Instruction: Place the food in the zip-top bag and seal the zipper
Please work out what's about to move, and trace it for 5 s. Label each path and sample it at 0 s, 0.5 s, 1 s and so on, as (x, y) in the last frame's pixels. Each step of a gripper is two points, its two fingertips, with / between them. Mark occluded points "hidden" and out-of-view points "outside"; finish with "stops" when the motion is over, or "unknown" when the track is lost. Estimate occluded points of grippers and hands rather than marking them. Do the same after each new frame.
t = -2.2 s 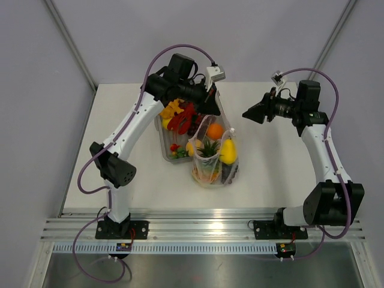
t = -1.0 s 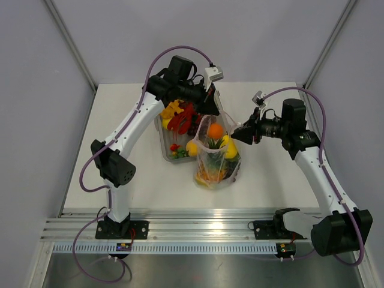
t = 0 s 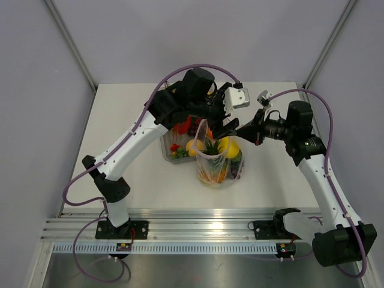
clear zip-top bag of toy fruit: (218, 156) (218, 155) (218, 155) (217, 154) (217, 154) (217, 154) (230, 151) (237, 146) (239, 143) stops
robot's left gripper: (233, 111)/(237, 133) (233, 112)/(234, 132) (237, 118)/(238, 132) (240, 124)/(240, 130) (241, 128)/(241, 128) (241, 128)/(241, 128) (233, 130)/(233, 130) (208, 140)/(209, 140) (202, 143)/(202, 144) (202, 143)/(202, 143) (202, 138)/(202, 138)
robot's right gripper: (234, 132)/(234, 132) (234, 133)/(234, 133) (234, 133)/(234, 133) (234, 134)/(234, 134) (235, 134)/(235, 134) (239, 130)/(239, 130) (250, 123)/(250, 123) (261, 118)/(261, 118) (265, 116)/(265, 116) (266, 116)/(266, 116) (261, 118)/(261, 118)

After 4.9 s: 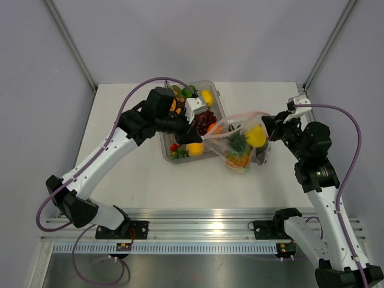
clear zip-top bag of toy fruit: (239, 140) (219, 156) (215, 155) (212, 155) stops
robot's left gripper: (202, 140)/(202, 140) (199, 133)/(199, 133) (195, 133)/(195, 133) (197, 126)/(197, 127) (197, 127)/(197, 128) (188, 119)/(191, 128) (186, 116)/(193, 133) (199, 124)/(200, 129) (198, 128)/(198, 128) (195, 129)/(195, 130) (180, 119)/(186, 134)
robot's right gripper: (263, 116)/(263, 116) (255, 129)/(268, 121) (233, 121)/(241, 108) (205, 129)/(209, 113) (199, 132)/(201, 120) (199, 129)/(199, 129) (198, 128)/(198, 128) (198, 128)/(198, 128) (198, 128)/(198, 128) (197, 129)/(197, 129) (201, 128)/(201, 128)

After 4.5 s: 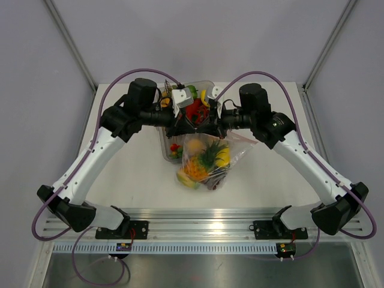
clear zip-top bag of toy fruit: (211, 158) (212, 157) (214, 157) (214, 157) (214, 157) (213, 157) (212, 157) (213, 157) (213, 157) (208, 158) (197, 159)
robot's left gripper: (194, 129)/(195, 130) (179, 119)/(186, 135) (187, 122)/(191, 133) (195, 127)/(196, 132) (196, 132)/(196, 133) (197, 131)/(197, 131) (197, 131)/(197, 131) (197, 132)/(197, 132) (197, 132)/(197, 132) (194, 129)/(194, 129) (179, 124)/(179, 124)
robot's right gripper: (197, 129)/(197, 129) (201, 129)/(201, 129) (201, 129)/(201, 129) (201, 129)/(201, 129) (201, 129)/(201, 129) (201, 130)/(203, 123) (196, 132)/(198, 123) (196, 128)/(196, 127) (196, 128)/(196, 128) (200, 129)/(200, 129) (209, 135)/(209, 135)

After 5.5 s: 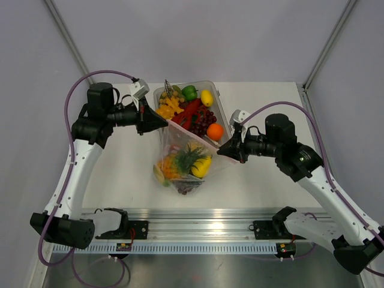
clear zip-top bag of toy fruit: (188, 160) (196, 163) (200, 164) (201, 166) (203, 168) (205, 170) (198, 165) (190, 160) (188, 160) stops
robot's left gripper: (168, 122)/(168, 122) (166, 120)/(166, 120) (169, 119)/(169, 120) (200, 120)/(207, 139) (213, 128)/(212, 149) (212, 151)/(212, 151) (194, 138)/(194, 138) (192, 139)/(192, 139) (190, 141)/(190, 141) (190, 139)/(190, 141) (214, 120)/(215, 133)
robot's right gripper: (218, 150)/(218, 150) (227, 160)/(227, 160) (226, 159)/(226, 159) (224, 155)/(224, 155) (223, 155)/(223, 155) (224, 149)/(224, 149) (221, 136)/(221, 136) (226, 147)/(235, 131) (216, 144)/(223, 132) (214, 136)/(214, 136) (211, 139)/(211, 139)

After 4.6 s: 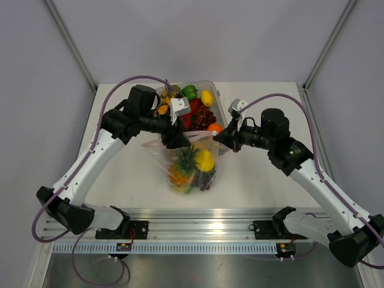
clear zip-top bag of toy fruit: (188, 160) (186, 161) (187, 161) (187, 161) (193, 159) (198, 157) (202, 158) (204, 158) (205, 158) (200, 156) (199, 157)
robot's left gripper: (189, 134)/(192, 144) (216, 123)/(216, 135) (214, 135)/(214, 141) (214, 138)/(214, 138) (210, 137)/(210, 138) (195, 138)/(195, 138) (175, 138)/(175, 138) (169, 135)/(169, 135) (169, 135)/(169, 135) (166, 134)/(166, 134) (165, 133)/(165, 133)
robot's right gripper: (214, 137)/(214, 137) (212, 139)/(212, 139) (211, 140)/(211, 140) (213, 139)/(213, 139) (221, 135)/(221, 135) (227, 132)/(227, 132) (233, 133)/(233, 133) (236, 134)/(236, 134) (238, 134)/(238, 134) (243, 133)/(243, 133) (236, 131)/(241, 126)

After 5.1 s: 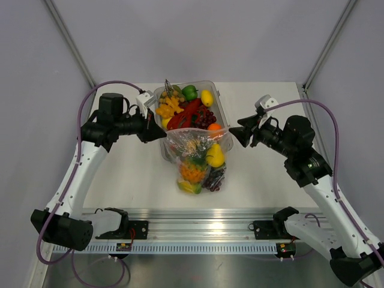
clear zip-top bag of toy fruit: (199, 157) (199, 159) (199, 158) (200, 161) (201, 167) (197, 177) (207, 161) (229, 141) (247, 130) (257, 127) (260, 129)
robot's left gripper: (166, 134)/(166, 134) (171, 129)/(171, 129) (173, 129)/(173, 129) (174, 131)/(174, 131) (159, 125)/(169, 146) (150, 119)/(165, 136) (147, 118)/(164, 134) (146, 118)/(163, 135) (147, 118)/(164, 134) (152, 121)/(167, 137) (154, 122)/(168, 138)
robot's right gripper: (230, 129)/(238, 121) (198, 133)/(203, 117) (193, 138)/(197, 125) (199, 134)/(199, 134) (208, 150)/(208, 150) (202, 173)/(202, 173) (216, 140)/(216, 140) (241, 118)/(241, 118) (283, 95)/(283, 95) (258, 120)/(258, 120) (236, 127)/(253, 117)

